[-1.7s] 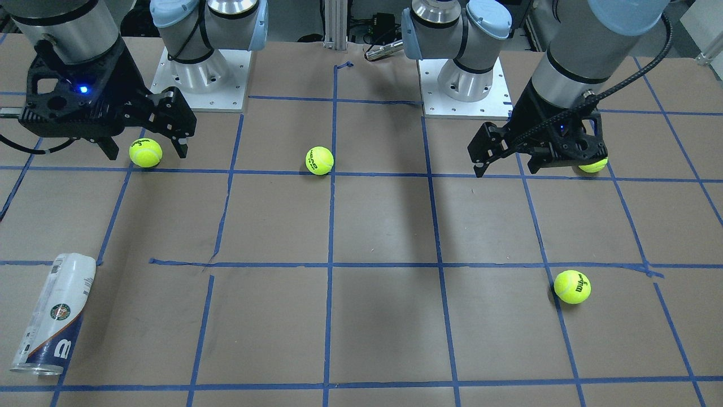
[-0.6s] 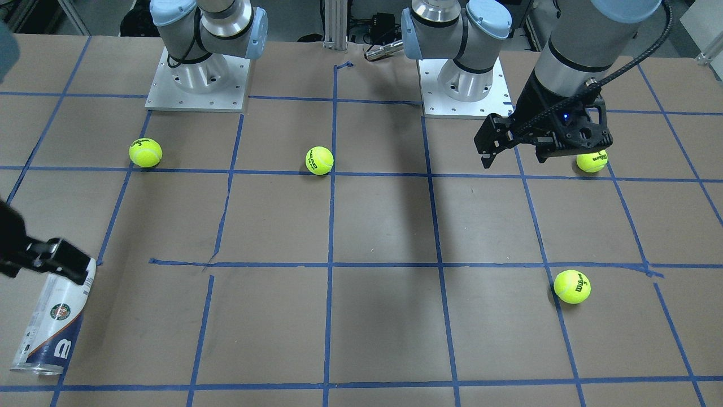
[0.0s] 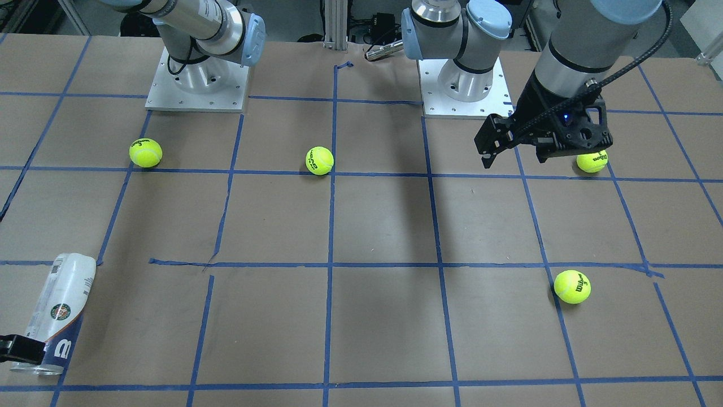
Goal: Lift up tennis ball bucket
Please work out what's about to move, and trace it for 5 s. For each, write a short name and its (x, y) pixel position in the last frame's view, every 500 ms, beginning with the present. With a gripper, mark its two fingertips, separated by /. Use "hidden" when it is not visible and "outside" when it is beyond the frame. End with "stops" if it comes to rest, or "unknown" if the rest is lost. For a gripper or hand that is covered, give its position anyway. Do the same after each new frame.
white and blue tennis ball can: (55, 313) (55, 313) (55, 313) (55, 313) (64, 308) (86, 295) (108, 283) (153, 273) (226, 270) (288, 273) (323, 278)
robot's left gripper: (539, 159)/(491, 164) (540, 159)/(491, 164) (540, 159)/(491, 164) (548, 157)/(499, 163) (551, 153)/(504, 160) (551, 153)/(504, 160) (554, 154)/(506, 160) (557, 153)/(509, 160) (564, 153)/(516, 160) (576, 153)/(527, 159) (586, 153)/(538, 159)
robot's right gripper: (29, 351)/outside (39, 353)/outside (55, 353)/(4, 351) (61, 358)/(12, 354) (59, 359)/(11, 356) (56, 350)/(12, 350) (120, 325)/(70, 341) (225, 291)/(187, 322) (298, 270)/(280, 303) (353, 258)/(350, 290) (380, 253)/(384, 284)

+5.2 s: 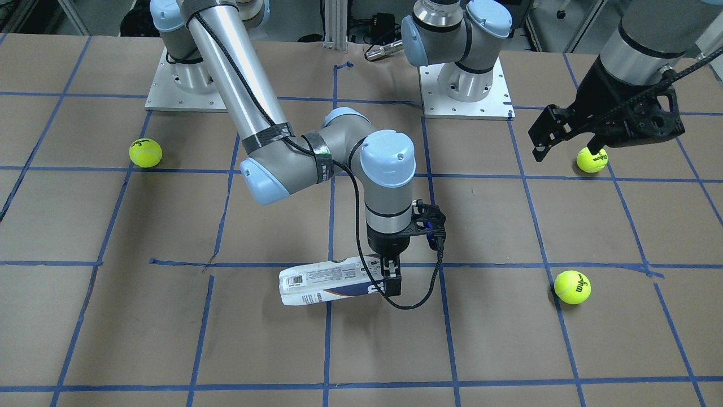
white and blue tennis ball can: (336, 280) (342, 276) (346, 278) stops
robot's left gripper: (591, 153)/(542, 159) (592, 154)/(544, 160) (591, 157)/(543, 162) (591, 160)/(543, 165) (587, 163)/(539, 169) (566, 170)/(521, 173) (514, 205)/(474, 204) (455, 235)/(421, 232) (422, 252)/(389, 248) (407, 264)/(375, 260) (397, 267)/(365, 264)
robot's right gripper: (383, 254)/(386, 285) (390, 251)/(390, 282) (392, 251)/(393, 282) (396, 250)/(396, 283) (399, 246)/(398, 284) (358, 245)/(345, 289) (289, 191)/(249, 234) (242, 157)/(176, 188) (211, 138)/(146, 159) (203, 148)/(134, 149) (182, 155)/(112, 150)

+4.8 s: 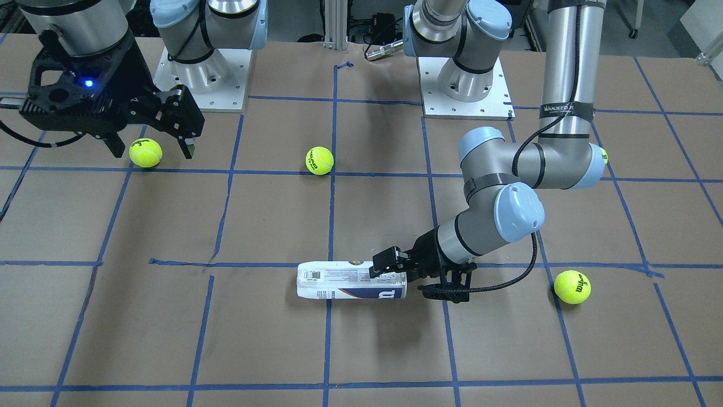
white and blue tennis ball can: (351, 280) (352, 281) (363, 282) (387, 281) (399, 279) (404, 277) (408, 275) stops
robot's left gripper: (401, 266)/(369, 264) (384, 267)/(362, 266) (378, 273)/(373, 273) (389, 271)/(386, 271) (395, 269)/(394, 269) (400, 268)/(399, 268) stops

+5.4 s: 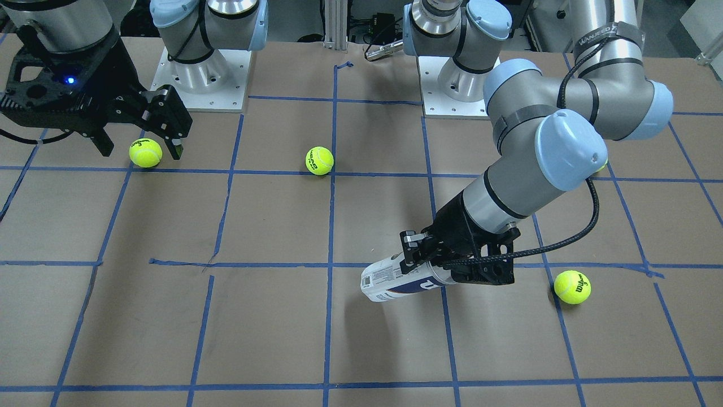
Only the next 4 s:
white and blue tennis ball can: (412, 272) (430, 281) (431, 293) (423, 305) stops
robot's left gripper: (406, 265)/(404, 265) (425, 266)/(423, 266) (418, 283)/(416, 283) (409, 294)/(407, 294) (404, 296)/(401, 296) (420, 290)/(387, 288) (454, 254)/(397, 253) (506, 218)/(451, 222) (528, 185)/(474, 190)

